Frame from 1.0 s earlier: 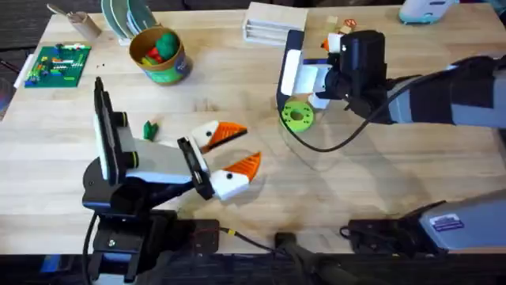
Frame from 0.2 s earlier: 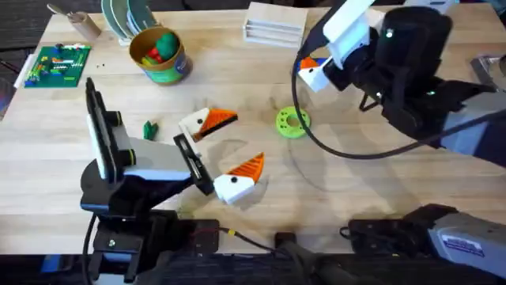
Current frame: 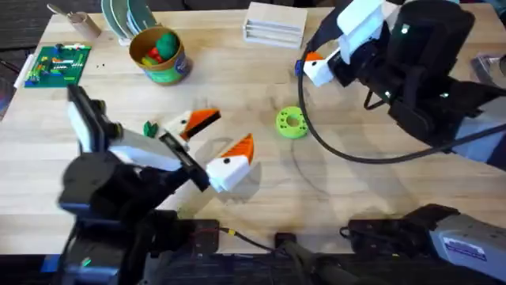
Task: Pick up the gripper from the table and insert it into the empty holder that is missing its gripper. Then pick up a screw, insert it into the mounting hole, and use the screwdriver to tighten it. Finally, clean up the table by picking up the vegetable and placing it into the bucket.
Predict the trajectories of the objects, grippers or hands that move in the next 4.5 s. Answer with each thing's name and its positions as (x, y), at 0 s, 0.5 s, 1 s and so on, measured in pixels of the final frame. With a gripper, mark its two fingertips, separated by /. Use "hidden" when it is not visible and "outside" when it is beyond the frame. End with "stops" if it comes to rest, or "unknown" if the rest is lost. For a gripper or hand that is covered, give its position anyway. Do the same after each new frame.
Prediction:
green toy vegetable bundle: (149, 139) (149, 139) (149, 139) (149, 139) (149, 139) (149, 139) (149, 134) (150, 105) (150, 75) (150, 51)
left gripper: (221, 112)/(251, 133) (87, 109)/(150, 94) (92, 85)/(160, 81) (97, 113)/(155, 108) (115, 130)/(161, 125) (139, 138)/(168, 134) (145, 130)/(156, 128) (139, 97)/(159, 88) (132, 64)/(163, 47) (127, 37)/(165, 15)

